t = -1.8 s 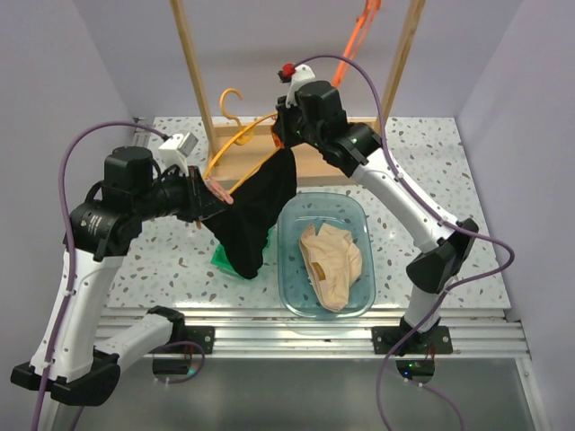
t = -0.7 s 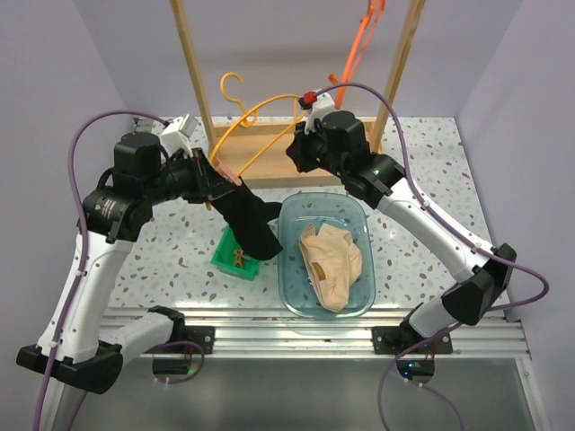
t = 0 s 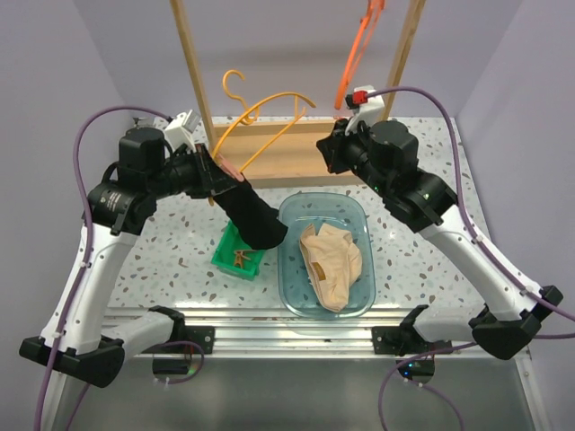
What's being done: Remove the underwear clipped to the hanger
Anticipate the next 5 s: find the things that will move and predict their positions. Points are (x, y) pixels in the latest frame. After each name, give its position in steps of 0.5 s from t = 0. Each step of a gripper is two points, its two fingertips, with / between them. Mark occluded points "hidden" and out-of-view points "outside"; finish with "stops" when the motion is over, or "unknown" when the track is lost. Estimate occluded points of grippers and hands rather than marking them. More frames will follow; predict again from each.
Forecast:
yellow hanger: (256, 128) (257, 128) (266, 127) (280, 132) (284, 134) (286, 137) (286, 133) (281, 121) (267, 110) (255, 123) (250, 122)
black underwear: (252, 216) (252, 215) (257, 211) (262, 213) (264, 216) (265, 219) (261, 216) (261, 200) (252, 190) (240, 198) (237, 200)
pink clothespin: (230, 169) (231, 167) (241, 164) (253, 168) (256, 170) (258, 173) (260, 172) (260, 163) (249, 149) (243, 166) (236, 169)
robot's left gripper: (234, 181)/(236, 181) (235, 180)/(237, 180) (244, 173)/(246, 172) (255, 181)/(257, 181) (258, 183)/(259, 184) (256, 186)/(257, 186) (256, 181)/(257, 181) (252, 168)/(254, 168) (243, 156)/(245, 156) (231, 172)/(234, 173) (212, 169)/(215, 170)
robot's right gripper: (318, 142)/(319, 142) (314, 163)/(332, 158) (291, 183)/(307, 172) (257, 159)/(273, 149) (249, 166)/(266, 157) (245, 167)/(250, 164) (261, 165)/(267, 162) (277, 170)/(286, 166) (270, 184)/(303, 175) (251, 153)/(278, 168) (240, 157)/(261, 180)

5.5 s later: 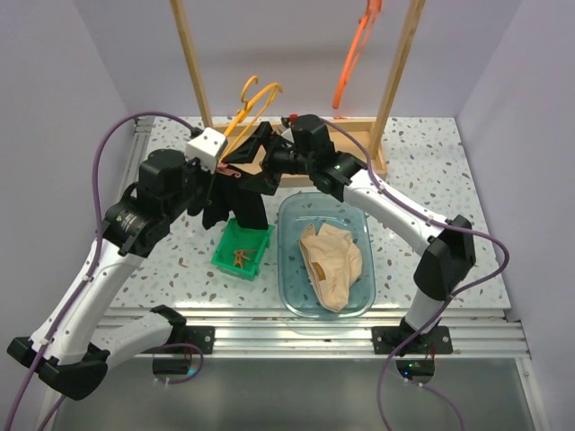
yellow hanger: (246, 120) (246, 123) (248, 123) (246, 126) (240, 123) (229, 114) (228, 105) (232, 106) (246, 114) (267, 116) (280, 128)
black underwear: (234, 201) (233, 202) (234, 203) (232, 206) (232, 207) (226, 204) (224, 203) (226, 204) (236, 209) (252, 209) (256, 210)
pink clothespin: (229, 171) (228, 170) (229, 171) (232, 172) (251, 184) (265, 210) (254, 242) (238, 257) stops
robot's left gripper: (211, 173)/(214, 174) (212, 174)/(215, 175) (215, 175)/(217, 176) (212, 177)/(214, 178) (209, 178)/(212, 179) (199, 170)/(202, 171) (202, 165)/(205, 166) (206, 167)/(209, 168) (219, 174)/(222, 175) (237, 171)/(240, 172) (244, 169)/(247, 171)
robot's right gripper: (224, 161)/(240, 184) (223, 164)/(228, 174) (219, 163)/(230, 181) (227, 179)/(228, 180) (254, 173)/(255, 174) (265, 235)/(267, 235) (251, 246)/(260, 245) (250, 227)/(275, 228) (264, 188)/(285, 190) (249, 195)/(266, 186) (243, 185)/(244, 184)

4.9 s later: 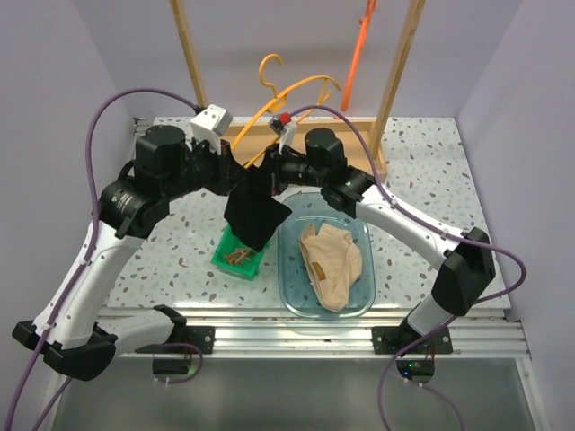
yellow hanger: (279, 112) (282, 176) (282, 153) (279, 153) (276, 153) (274, 153) (274, 153) (274, 153) (271, 154) (266, 151) (273, 130)
black underwear: (255, 209) (261, 211) (270, 210) (294, 233) (317, 257) (327, 267) stops
robot's left gripper: (246, 170)/(248, 171) (230, 157)/(230, 157) (225, 157)/(225, 157) (221, 155)/(221, 155) (230, 162)/(255, 166) (214, 159)/(244, 157) (187, 174)/(220, 168) (182, 182)/(216, 175) (180, 182)/(214, 175) (178, 182)/(212, 175) (181, 174)/(215, 169)
robot's right gripper: (243, 184)/(244, 184) (251, 188)/(251, 187) (262, 176)/(262, 176) (302, 149)/(303, 149) (324, 238)/(348, 232) (284, 165)/(317, 162) (265, 158)/(289, 167) (270, 154)/(286, 165) (267, 157)/(278, 167) (268, 160)/(268, 161) (278, 133)/(278, 134)

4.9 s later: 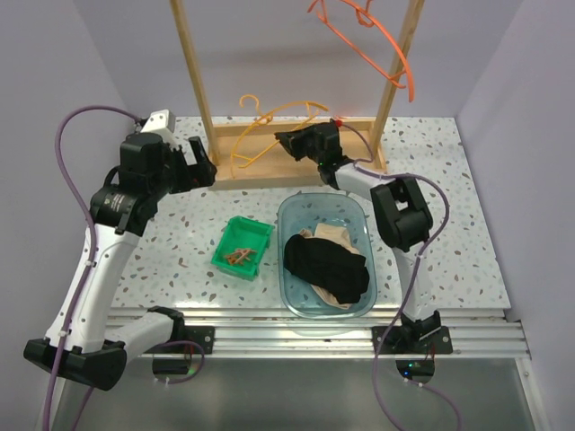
yellow hanger: (272, 129) (277, 137) (270, 145) (261, 141) (231, 96) (230, 60) (238, 52) (246, 67) (240, 147) (251, 204) (253, 243)
robot's left gripper: (180, 174)/(215, 168) (219, 183)/(245, 185) (234, 192)/(255, 195) (258, 196)/(259, 197) (230, 151)/(232, 151) (234, 115)/(237, 116) (230, 100)/(233, 100) (239, 113)/(241, 113) (227, 188)/(230, 188) (232, 252)/(234, 252) (221, 300)/(221, 301)
robot's right gripper: (277, 137)/(277, 138) (285, 146)/(285, 147) (274, 152)/(274, 153) (270, 154)/(268, 159) (291, 146)/(287, 168) (303, 169)/(308, 188) (300, 183)/(308, 202) (292, 185)/(302, 201) (289, 152)/(307, 159) (320, 179)/(346, 167) (322, 200)/(338, 175)

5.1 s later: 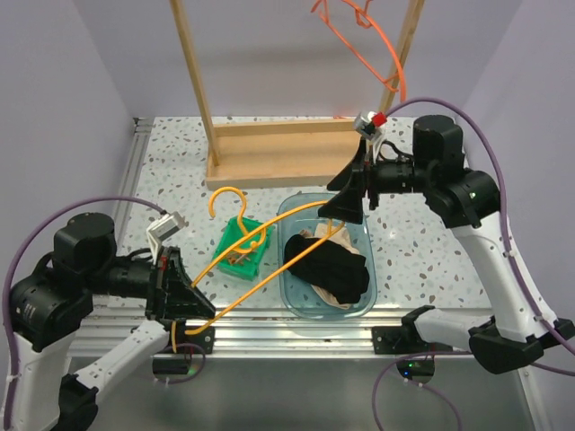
yellow hanger: (253, 251) (242, 263) (238, 261) (255, 216) (286, 145) (323, 44) (335, 30) (339, 38) (344, 37) (345, 34) (341, 40)
robot's left gripper: (215, 309)/(215, 311) (200, 324)/(200, 326) (200, 297)/(211, 314) (189, 226)/(224, 221) (160, 175)/(197, 161) (208, 188)/(246, 182) (210, 186)/(247, 179) (209, 188)/(246, 181) (219, 181)/(256, 176) (245, 169)/(281, 169) (246, 144)/(281, 145)
robot's right gripper: (319, 211)/(327, 187) (323, 235)/(322, 234) (322, 236)/(320, 234) (311, 176)/(312, 174) (328, 137)/(333, 135) (369, 60)/(375, 59) (361, 57)/(367, 57) (351, 87)/(387, 85) (373, 150)/(411, 149) (354, 186)/(386, 192) (363, 188)/(396, 198)

